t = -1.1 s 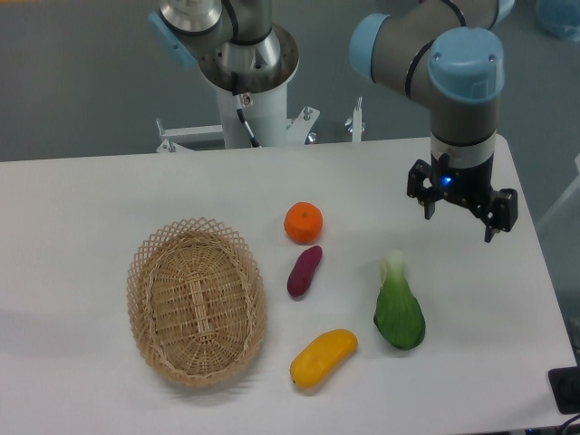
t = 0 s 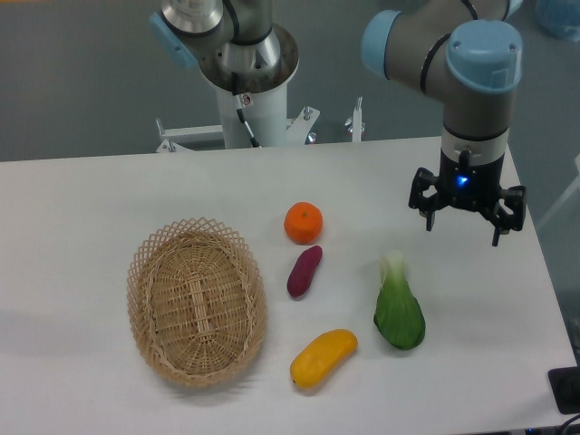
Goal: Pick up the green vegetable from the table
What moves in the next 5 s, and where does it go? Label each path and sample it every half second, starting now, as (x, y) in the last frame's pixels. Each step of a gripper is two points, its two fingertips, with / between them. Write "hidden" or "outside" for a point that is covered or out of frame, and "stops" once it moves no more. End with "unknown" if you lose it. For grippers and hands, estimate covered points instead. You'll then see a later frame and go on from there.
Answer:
green bok choy: (399, 305) (399, 305) (399, 305) (399, 305) (399, 305) (399, 305) (399, 305) (398, 306) (398, 307) (410, 312) (433, 312)
gripper: (492, 242)/(432, 229) (505, 239)/(445, 227) (519, 234)/(458, 223) (506, 241)/(446, 230) (473, 271)/(419, 260) (426, 279)/(379, 267) (415, 278)/(368, 267) (416, 280)/(373, 272) (404, 281)/(386, 277) (413, 283)/(398, 281) (444, 288)/(426, 285)

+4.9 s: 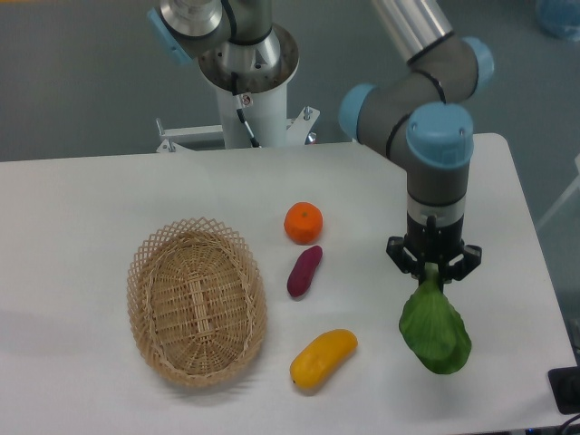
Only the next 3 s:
green bok choy: (434, 318) (427, 291) (426, 258) (431, 244) (432, 244) (432, 245) (435, 242)
gripper: (443, 292)/(425, 289) (443, 264)/(423, 261) (441, 227)/(422, 220) (454, 215)/(435, 207) (455, 217)/(437, 210) (452, 220)/(434, 213) (457, 213)/(439, 206)

